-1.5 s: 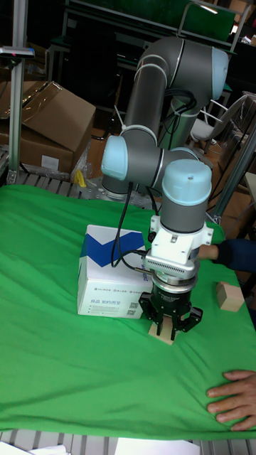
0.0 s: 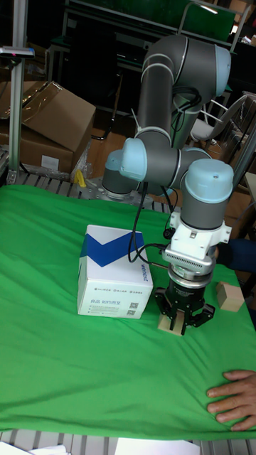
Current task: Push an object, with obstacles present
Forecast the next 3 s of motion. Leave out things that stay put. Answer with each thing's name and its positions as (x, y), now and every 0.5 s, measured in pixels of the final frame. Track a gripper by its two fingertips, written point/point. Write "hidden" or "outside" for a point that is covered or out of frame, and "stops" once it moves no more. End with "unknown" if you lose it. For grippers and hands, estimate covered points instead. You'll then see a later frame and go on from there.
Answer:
rectangular wooden block: (172, 316) (174, 312) (175, 308) stops
black robot gripper: (171, 330)/(183, 335) (170, 324)/(181, 329) (169, 319)/(179, 324) (167, 320)/(177, 325) (154, 314)/(161, 318) (137, 307)/(142, 309) (127, 303)/(131, 304)

